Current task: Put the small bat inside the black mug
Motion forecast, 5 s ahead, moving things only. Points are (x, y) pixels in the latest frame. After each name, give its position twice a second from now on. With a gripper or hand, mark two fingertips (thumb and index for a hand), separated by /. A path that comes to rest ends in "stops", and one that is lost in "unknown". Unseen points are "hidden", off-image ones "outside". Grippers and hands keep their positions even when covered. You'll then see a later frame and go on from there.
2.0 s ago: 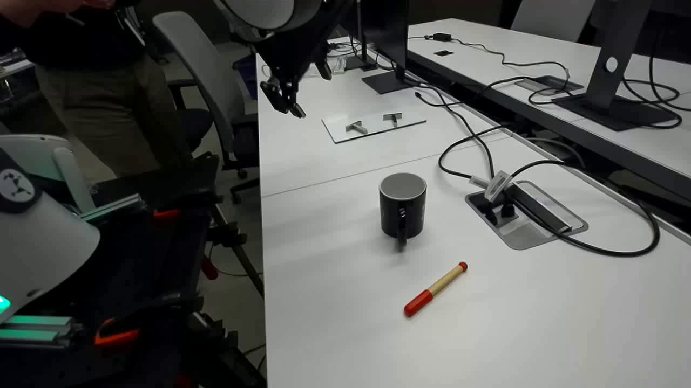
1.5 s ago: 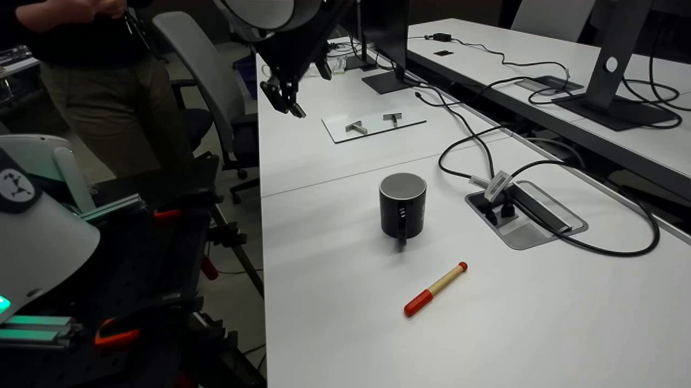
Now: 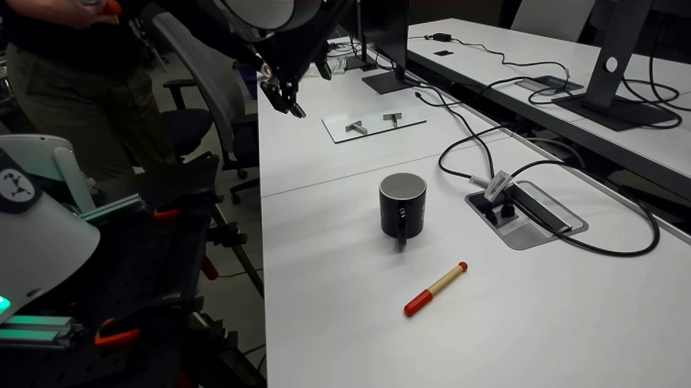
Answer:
human hand on the left: (104, 5)/(113, 19) (99, 5)/(108, 17) (86, 3)/(96, 13) (83, 3)/(92, 13) (98, 4)/(104, 14) (110, 5)/(117, 16) (114, 3)/(123, 11) (95, 1)/(91, 10) (63, 1)/(66, 10) (57, 1)/(62, 11) (51, 2)/(57, 12)
human hand on the right: (261, 67)/(270, 77) (188, 12)/(199, 31) (118, 1)/(110, 12) (106, 0)/(93, 9) (117, 3)/(105, 12) (141, 4)/(132, 16) (144, 6)/(137, 19) (142, 2)/(131, 13) (123, 2)/(110, 15) stops
gripper: (327, 79)/(304, 114) (327, 79)/(304, 114) (327, 79)/(304, 114) (327, 79)/(304, 114) (327, 79)/(304, 114) (327, 79)/(304, 114) (327, 79)/(304, 114) (327, 79)/(304, 114) (327, 79)/(304, 114) (343, 90)/(315, 124) (367, 101)/(331, 131)

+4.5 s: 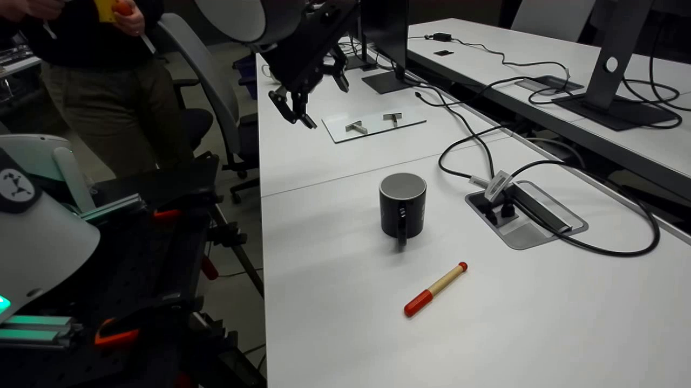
human hand on the left: (56, 1)/(62, 11) (51, 2)/(56, 13) (47, 3)/(53, 13) (51, 0)/(59, 3) (55, 0)/(65, 8) (49, 2)/(58, 13) (44, 3)/(52, 19) (40, 7)/(46, 27) (58, 20)/(49, 44) (53, 25)/(45, 50) (53, 17)/(46, 40)
gripper: (345, 91)/(316, 125) (369, 101)/(332, 131) (399, 117)/(354, 142) (406, 130)/(358, 153) (408, 145)/(360, 160) (439, 143)/(389, 159) (449, 160)/(400, 172) (445, 167)/(399, 178) (422, 200)/(383, 198) (416, 209)/(381, 196) (415, 217)/(381, 201)

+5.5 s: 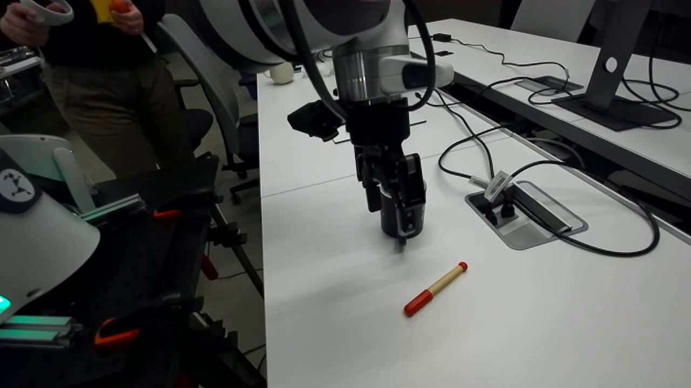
human hand on the left: (53, 8)/(46, 30) (61, 16)/(57, 43) (49, 15)/(57, 47) (49, 10)/(57, 32) (49, 4)/(56, 17) (49, 0)/(56, 4) (36, 7)/(43, 20) (9, 29)/(18, 62) (24, 38)/(33, 69) (22, 50)/(33, 81) (19, 54)/(30, 86)
human hand on the right: (124, 2)/(111, 14) (125, 2)/(112, 14) (126, 0)/(113, 9) outside outside outside outside (64, 0)/(55, 2) stops
gripper: (407, 232)/(378, 211) (415, 249)/(387, 223) (434, 241)/(404, 210) (435, 243)/(405, 211) (458, 288)/(418, 250) (479, 312)/(420, 280) (472, 286)/(413, 265) (476, 265)/(420, 242) (486, 261)/(431, 234) (484, 258)/(432, 232) (488, 269)/(438, 240)

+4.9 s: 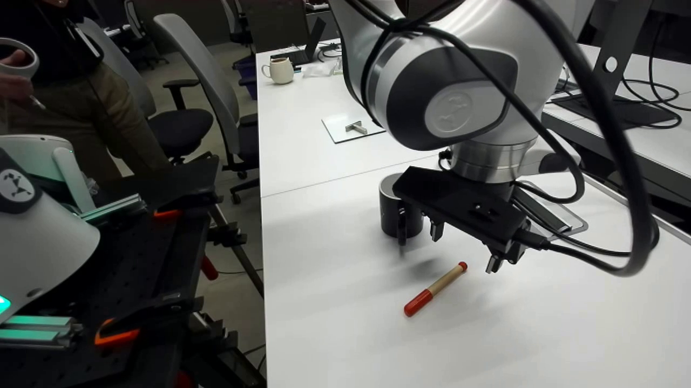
small wooden bat with red ends: (436, 289) (436, 289) (436, 289) (437, 290) (444, 289) (454, 277) (453, 253) (451, 237) (448, 221) (443, 197) (438, 179)
human hand on the left: (19, 54)/(30, 86) (14, 55)/(25, 88) (10, 56)/(20, 89) (4, 53)/(15, 85) (0, 52)/(11, 78) outside outside outside outside outside outside
gripper: (487, 268)/(438, 239) (483, 276)/(436, 246) (471, 286)/(438, 262) (461, 278)/(454, 272) (465, 270)/(459, 265) (478, 254)/(471, 250) (472, 228)/(465, 224) (468, 207)/(461, 204) (465, 204)/(457, 201) (459, 158)/(451, 156) (444, 147)/(437, 146)

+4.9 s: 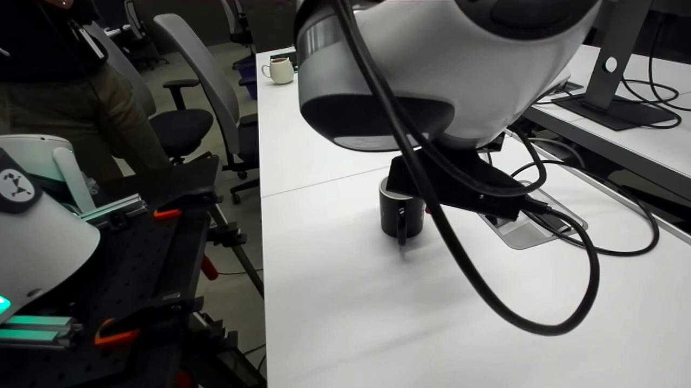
small wooden bat with red ends: (439, 180) (435, 172) (438, 154) (418, 151) (404, 150) (403, 150) (396, 189) (396, 198) stops
gripper: (449, 149)/(442, 148) (443, 141)/(436, 140) (441, 120)/(433, 120) (415, 114)/(408, 114) (405, 113)/(398, 113) (405, 113)/(397, 113) (419, 113)/(384, 111) (438, 112)/(385, 110) (464, 108)/(408, 110) (522, 89)/(454, 103) outside/(663, 87)

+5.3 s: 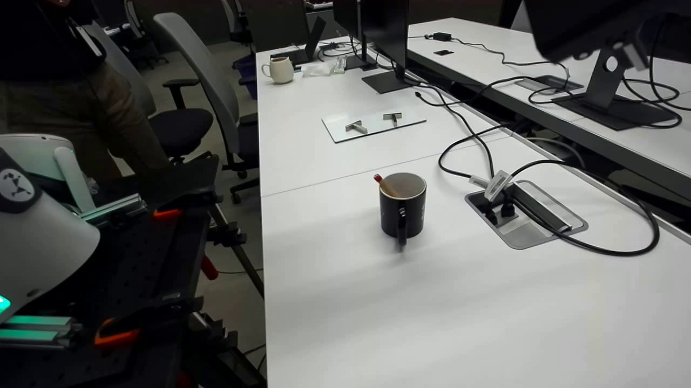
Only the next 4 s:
gripper: outside/(646, 60) outside outside outside outside outside/(528, 26) (516, 32)/(475, 100) (478, 57)/(447, 119) (479, 59)/(445, 121)

